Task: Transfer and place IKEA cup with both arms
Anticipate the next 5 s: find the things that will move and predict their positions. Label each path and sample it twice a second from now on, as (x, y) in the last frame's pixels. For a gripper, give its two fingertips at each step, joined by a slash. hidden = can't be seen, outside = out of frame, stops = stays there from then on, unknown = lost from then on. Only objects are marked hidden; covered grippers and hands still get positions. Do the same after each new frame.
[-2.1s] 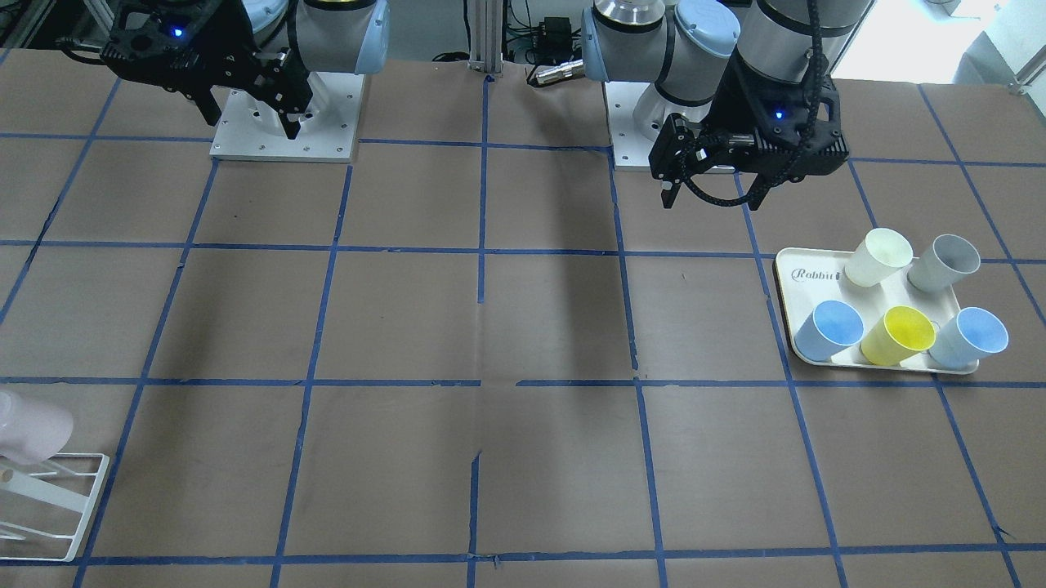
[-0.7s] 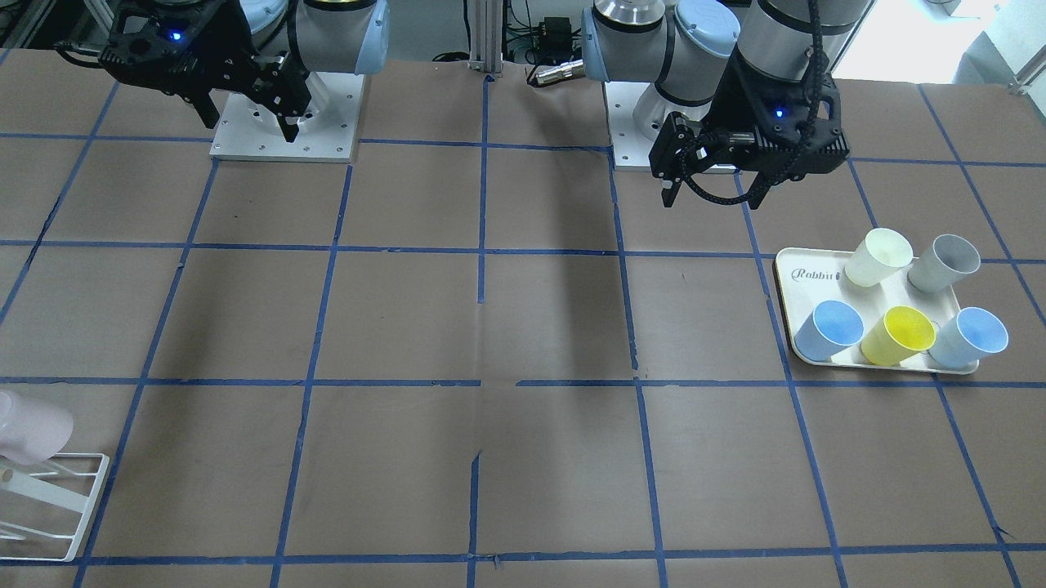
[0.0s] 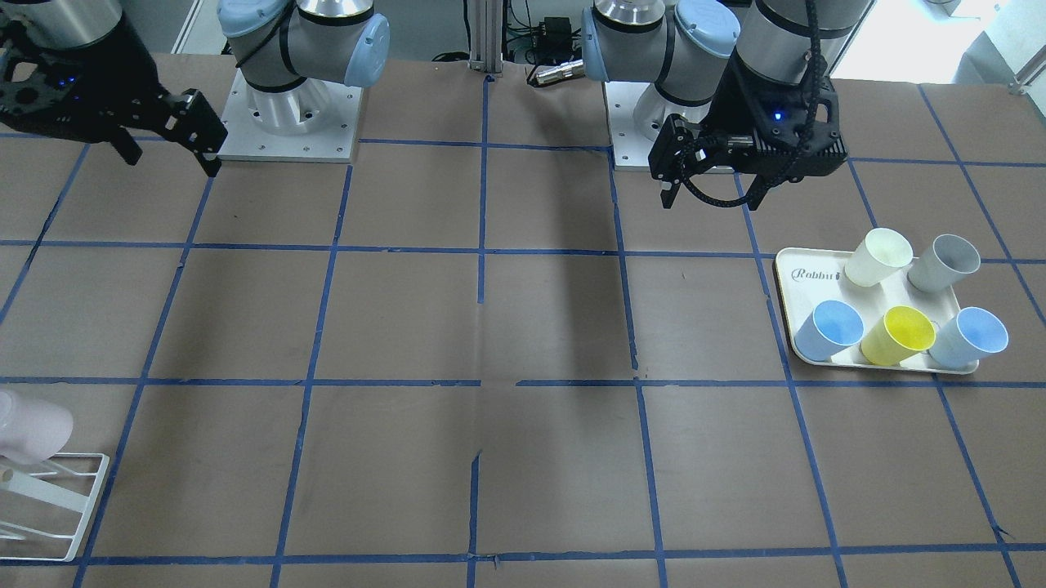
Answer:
pink cup: (29, 428) (29, 428) (29, 428) (29, 428) (29, 428) (29, 428) (28, 428) (27, 429) (22, 407) (12, 362) (72, 320)
white wire rack: (42, 505) (42, 505) (42, 505) (42, 505) (42, 505) (42, 505) (42, 505) (42, 505) (45, 498) (50, 485) (52, 479)
robot's right gripper: (211, 173)/(138, 162) (129, 231)/(48, 227) (82, 301)/outside (62, 352)/outside (40, 380)/outside (42, 404)/outside (43, 412)/outside (34, 415)/outside (28, 406)/outside (14, 353)/outside (11, 288)/outside

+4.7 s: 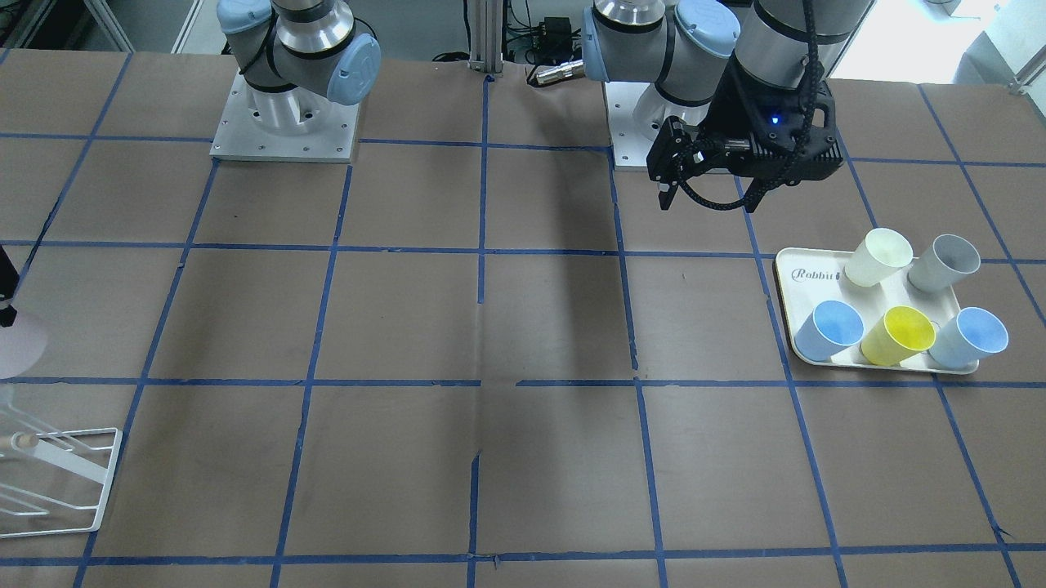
pink cup: (8, 341) (125, 302) (242, 263) (339, 230) (416, 202) (493, 174) (535, 169) (536, 177) stops
robot's left gripper: (743, 208)/(666, 205) (743, 208)/(667, 206) (739, 207)/(665, 196) (729, 209)/(667, 187) (719, 215)/(701, 188) (667, 207)/(667, 178) (625, 201)/(626, 161) (596, 207)/(595, 162) (583, 223)/(584, 179) (570, 220)/(572, 175) (558, 217)/(561, 177)
robot's right gripper: (6, 323)/outside (47, 265)/outside (264, 238)/(215, 240) (435, 181)/(399, 191) (511, 139)/(488, 155) (521, 150)/(508, 162) (516, 182)/(506, 188) (516, 190)/(509, 194) (520, 190)/(512, 192) stops

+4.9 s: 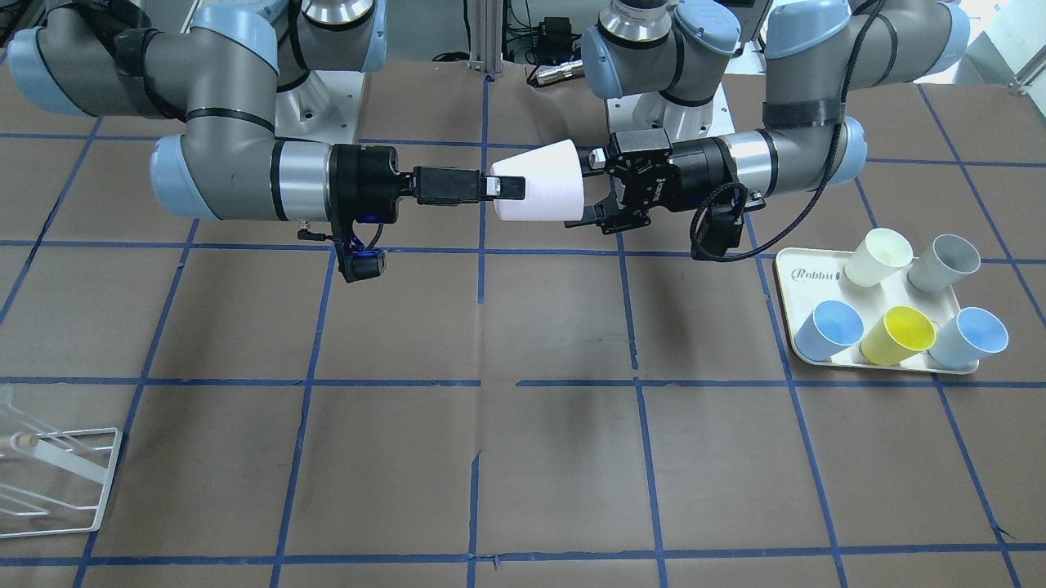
pink cup: (541, 183) (542, 185) (542, 186) (543, 188) (552, 189) (562, 190) (607, 194) (690, 205) (750, 222) (811, 239) (821, 243)
robot's left gripper: (559, 217)/(562, 174) (555, 223)/(557, 193) (553, 221)/(554, 202) (558, 209)/(558, 208) (559, 206)/(559, 204) (567, 206)/(567, 205) (617, 203)/(616, 202) (732, 210)/(731, 209) (812, 232)/(811, 231) (848, 245)/(846, 245) (852, 248)/(850, 248)
robot's right gripper: (524, 189)/(515, 190) (525, 191)/(516, 192) (525, 193)/(516, 194) (525, 194)/(516, 194) (519, 197)/(508, 193) (462, 225)/(461, 214) (386, 255)/(377, 239) (326, 249)/(291, 229) (265, 231)/(212, 210) (272, 209)/(207, 189) (287, 202)/(216, 186)

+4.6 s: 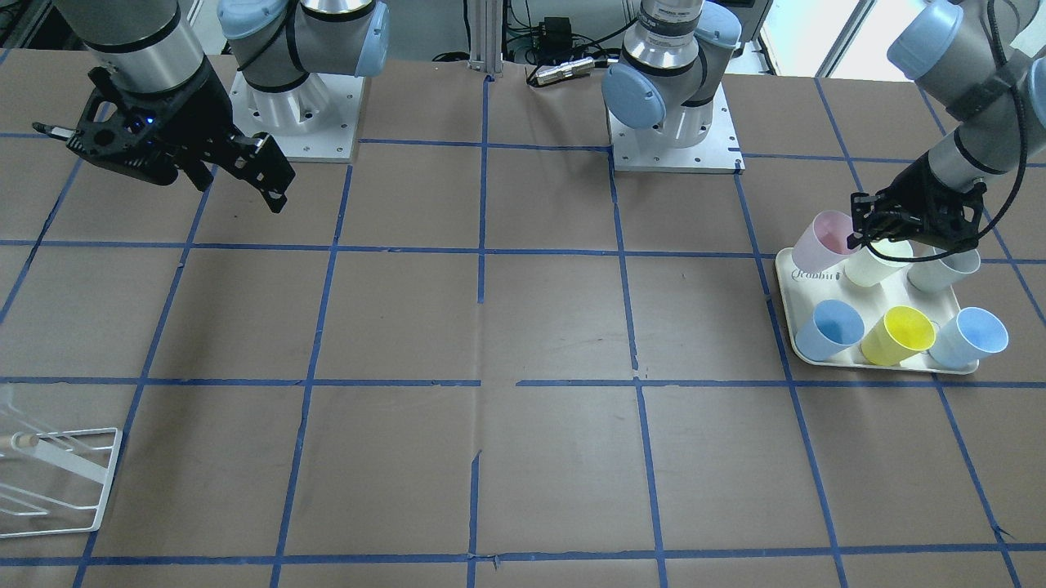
robot's left gripper: (850, 245)/(848, 245) (852, 249)/(851, 249) (848, 252)/(847, 251) (844, 254)/(843, 254) (839, 258)/(838, 257) (837, 259)/(835, 258) (855, 263)/(831, 255) (898, 265)/(850, 251) (892, 248)/(824, 241) (800, 210)/(721, 209) (767, 207)/(690, 208)
robot's right gripper: (277, 207)/(210, 187) (288, 201)/(217, 186) (307, 177)/(233, 167) (307, 158)/(230, 153) (297, 155)/(222, 149) (291, 154)/(216, 147) stops

